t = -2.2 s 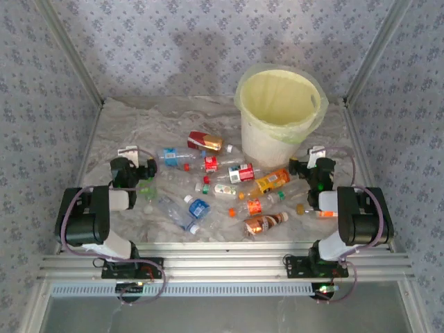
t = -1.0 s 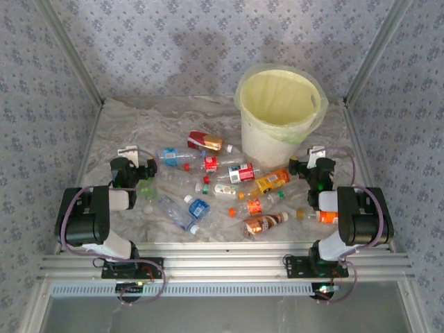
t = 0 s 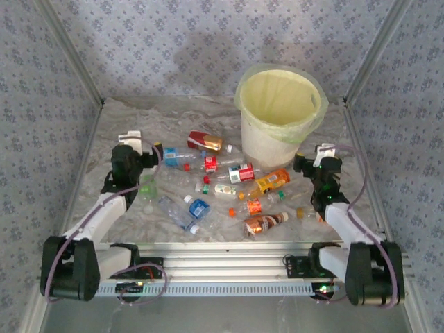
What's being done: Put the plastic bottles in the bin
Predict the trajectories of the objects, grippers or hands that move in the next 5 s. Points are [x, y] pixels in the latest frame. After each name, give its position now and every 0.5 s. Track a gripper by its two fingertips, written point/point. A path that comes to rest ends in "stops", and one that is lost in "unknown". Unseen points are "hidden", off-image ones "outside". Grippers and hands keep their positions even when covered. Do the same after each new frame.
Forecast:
orange-label bottle with yellow cap: [323, 215] [323, 214] [323, 214] [323, 214] [325, 214] [330, 206] [335, 196] [337, 150] [324, 111] [301, 91] [284, 89]
robot's left gripper: [131, 145]/[156, 143] [180, 145]/[202, 153] [204, 167]/[220, 183] [204, 167]/[219, 184] [204, 167]/[219, 186] [205, 168]/[220, 186] [205, 167]/[219, 186] [201, 165]/[216, 184] [197, 163]/[214, 180] stops
robot's right gripper: [301, 154]/[326, 157] [312, 165]/[335, 179] [324, 189]/[342, 208] [321, 202]/[334, 222] [319, 205]/[328, 223] [323, 204]/[330, 217] [330, 187]/[340, 199] [333, 147]/[348, 156] [323, 104]/[342, 109] [284, 88]/[303, 87] [274, 91]/[290, 89]

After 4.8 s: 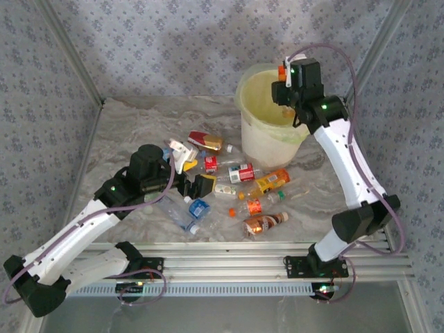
orange-label bottle with yellow cap: [287, 86] [277, 96] [276, 102] hidden hidden hidden hidden hidden hidden hidden hidden
robot's left gripper: [197, 163]/[215, 179] [194, 163]/[213, 177] [194, 163]/[213, 177] [194, 163]/[213, 177] [194, 163]/[213, 177] [192, 164]/[211, 177] [191, 164]/[210, 178] [191, 165]/[211, 178] [191, 166]/[210, 180] [193, 170]/[210, 187] [195, 174]/[209, 193]
robot's right gripper: [279, 87]/[296, 85] [268, 101]/[283, 98] [269, 113]/[282, 113] [266, 124]/[279, 124] [265, 129]/[278, 129] [264, 130]/[279, 130] [265, 125]/[282, 125] [271, 107]/[289, 108] [281, 94]/[302, 95] [297, 127]/[319, 131] [291, 172]/[312, 182]

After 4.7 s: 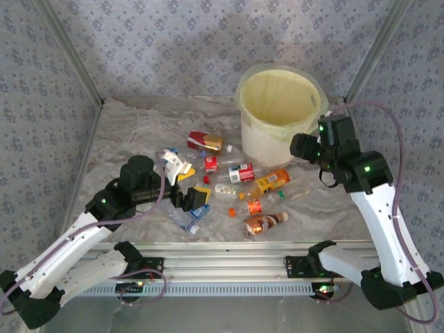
brown coffee bottle: [264, 223] [264, 223] [264, 223] [264, 223] [263, 223] [263, 223] [266, 224] [274, 216] [283, 195] [292, 165] [298, 128]
robot's right gripper: [298, 143]/[320, 149] [289, 184]/[309, 196] [280, 199]/[294, 215] [278, 207]/[287, 221] [276, 208]/[284, 221] [275, 210]/[282, 221] [277, 212]/[282, 220] [287, 204]/[292, 212] [292, 175]/[299, 180] [294, 141]/[305, 143] [303, 98]/[314, 99]

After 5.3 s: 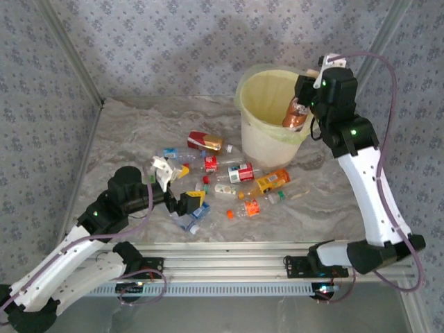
brown coffee bottle: [300, 105] [291, 92] [282, 108] [282, 116] hidden hidden hidden hidden hidden hidden hidden
robot's left gripper: [189, 171]/[204, 192] [189, 171]/[205, 192] [189, 171]/[205, 192] [190, 172]/[206, 192] [191, 172]/[206, 192] [191, 172]/[207, 191] [195, 156]/[212, 174] [212, 145]/[226, 168] [215, 159]/[227, 180] stops
robot's right gripper: [304, 78]/[315, 80] [294, 68]/[304, 70] [281, 91]/[289, 93] [277, 109]/[286, 110] [274, 109]/[289, 111] [281, 93]/[300, 96] [281, 118]/[301, 120] [277, 149]/[297, 153] [277, 179]/[295, 186] [273, 198]/[292, 207] [272, 206]/[290, 217]

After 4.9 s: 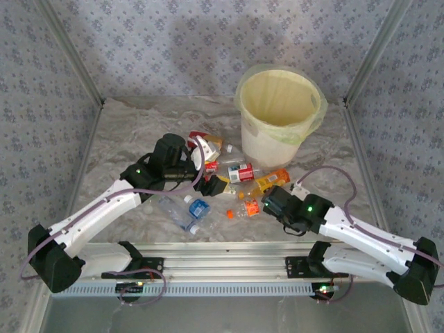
clear bottle with orange cap and label: [249, 209] [249, 209] [249, 209] [243, 211] [241, 211] [239, 214] [239, 217] stops
robot's right gripper: [272, 206]/[290, 217] [269, 204]/[285, 217] [254, 198]/[269, 210] [248, 200]/[263, 212] [244, 200]/[260, 215] [245, 201]/[259, 215] [256, 203]/[267, 216] [259, 203]/[274, 220] [249, 203]/[264, 222] [245, 202]/[257, 220] [250, 207]/[258, 220]

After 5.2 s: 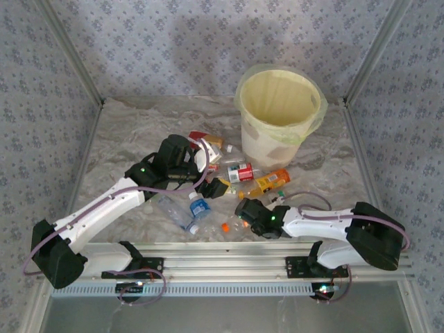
clear bottle with orange cap and label: [243, 220] [264, 205] [284, 175] [289, 134] [281, 110] hidden hidden hidden hidden hidden hidden
robot's left gripper: [216, 164]/[229, 184] [216, 164]/[229, 184] [213, 159]/[226, 180] [206, 154]/[222, 174] [200, 154]/[218, 172] [197, 151]/[216, 170] [198, 151]/[217, 171] [206, 158]/[222, 180] [216, 165]/[228, 189] [219, 170]/[230, 194] [219, 170]/[230, 194]
robot's right gripper: [251, 207]/[258, 219] [270, 194]/[277, 204] [289, 163]/[303, 167] [288, 103]/[306, 104] [279, 77]/[294, 77] [269, 98]/[284, 98] [266, 101]/[286, 102] [277, 95]/[301, 98] [295, 144]/[317, 154] [295, 175]/[314, 192] [295, 175]/[308, 195]

